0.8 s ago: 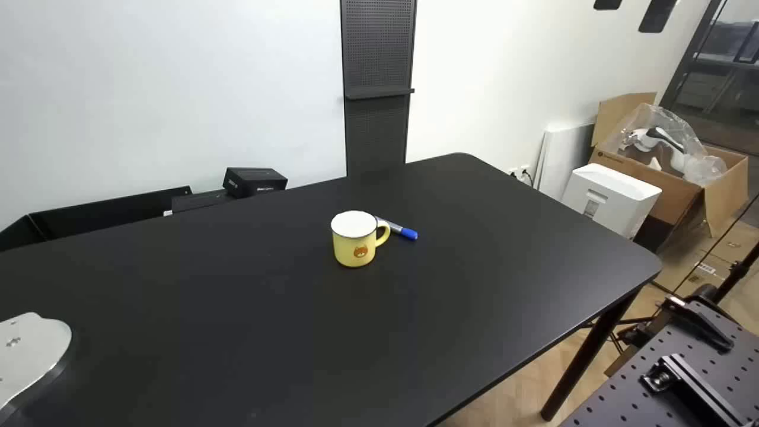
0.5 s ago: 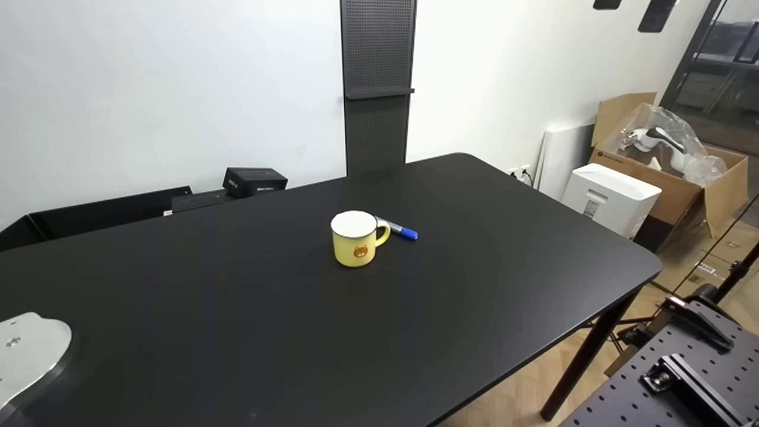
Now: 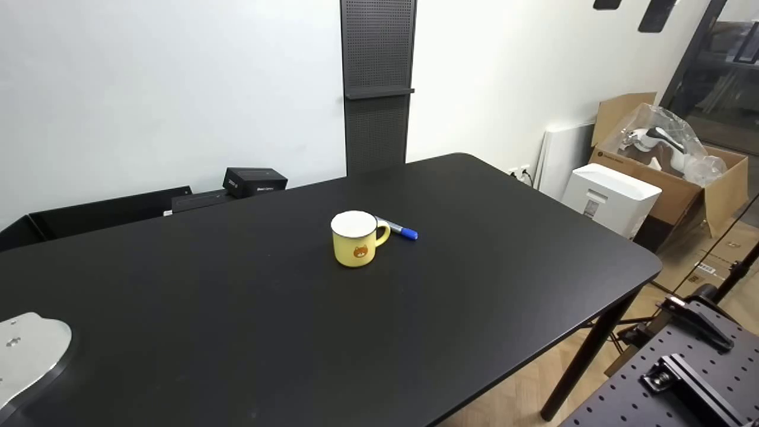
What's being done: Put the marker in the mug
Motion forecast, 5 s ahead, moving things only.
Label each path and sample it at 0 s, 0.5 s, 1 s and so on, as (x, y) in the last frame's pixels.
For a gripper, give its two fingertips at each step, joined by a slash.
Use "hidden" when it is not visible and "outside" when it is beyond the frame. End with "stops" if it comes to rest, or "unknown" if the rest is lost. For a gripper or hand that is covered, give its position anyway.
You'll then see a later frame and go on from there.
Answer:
gripper: (647, 29)/(606, 8) (610, 36)/(569, 28) (567, 57)/(534, 72) (540, 85)/(513, 99) (505, 118)/(482, 133) (456, 153)/(440, 172) (447, 161)/(432, 181) (443, 173)/(423, 193) (427, 198)/(407, 218) (410, 207)/(391, 227) (407, 213)/(389, 230)

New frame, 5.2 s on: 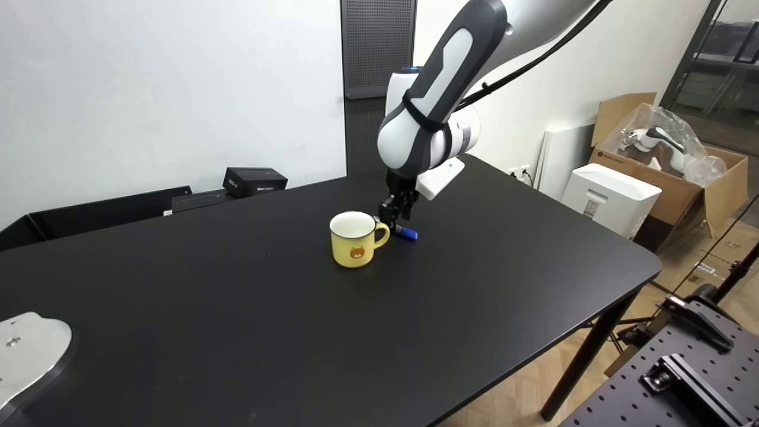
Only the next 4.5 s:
marker with blue cap: (395, 228) (396, 226) (405, 211) (404, 197) (391, 186) (381, 188) (395, 195) (385, 209) (371, 223) (358, 237)
gripper: (406, 219)/(392, 232) (403, 228)/(398, 232) (405, 213)/(401, 217) (423, 191)/(418, 195) (400, 184)/(396, 189) (388, 188)/(383, 193) (403, 194)/(399, 198) (403, 204)/(399, 209) (386, 209)/(382, 214) (380, 205)/(368, 219)

